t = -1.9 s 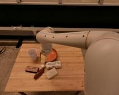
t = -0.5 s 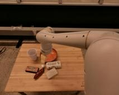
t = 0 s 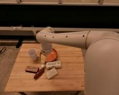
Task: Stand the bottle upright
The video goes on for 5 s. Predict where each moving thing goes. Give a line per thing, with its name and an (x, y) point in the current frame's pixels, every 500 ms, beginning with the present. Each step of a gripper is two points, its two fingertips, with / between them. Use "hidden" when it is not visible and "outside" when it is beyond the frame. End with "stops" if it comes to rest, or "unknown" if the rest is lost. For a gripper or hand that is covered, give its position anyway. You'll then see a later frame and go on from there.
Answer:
white labeled bottle: (52, 65) (52, 65) (52, 65) (52, 65) (52, 65) (52, 65) (53, 65) (54, 65) (60, 65) (67, 65) (71, 66)
orange bowl: (49, 55) (49, 55) (49, 55) (49, 55) (49, 55) (48, 55) (48, 55) (49, 54) (49, 53) stops
robot's right gripper: (43, 64)/(50, 53) (43, 64)/(50, 53) (46, 66)/(53, 56) (50, 68)/(57, 59) (50, 69)/(56, 60) (49, 69)/(55, 61) (50, 70)/(55, 62) (54, 67)/(56, 64) (62, 65)/(62, 64) (68, 66)/(68, 65) (70, 69)/(74, 64)

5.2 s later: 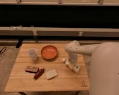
white labeled bottle: (72, 66) (74, 68) (74, 68) (74, 68) hidden hidden hidden hidden hidden (71, 60) (70, 59)
robot's right gripper: (70, 70)/(76, 63) (70, 71)/(77, 63) (70, 70)/(76, 62) (68, 68)/(73, 60) (67, 70)/(72, 61) (66, 70)/(71, 62) (68, 70)/(71, 63) (69, 66)/(70, 65) (70, 62)/(70, 62) (67, 58)/(67, 57) (65, 55)/(66, 55)

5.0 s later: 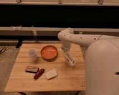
white labeled bottle: (70, 59) (67, 57) (66, 55) (64, 53) (62, 52) (61, 53) (60, 54) (60, 55) (60, 56) stops
robot's right gripper: (65, 55)/(66, 55) (63, 54)/(64, 53) (62, 52)/(63, 51) (62, 50)/(62, 49) (61, 49)/(61, 49) (60, 51)/(60, 50) (60, 51)/(60, 51) (57, 54)/(59, 50) (56, 58)/(61, 49) (57, 59)/(61, 50) (57, 59)/(62, 50)

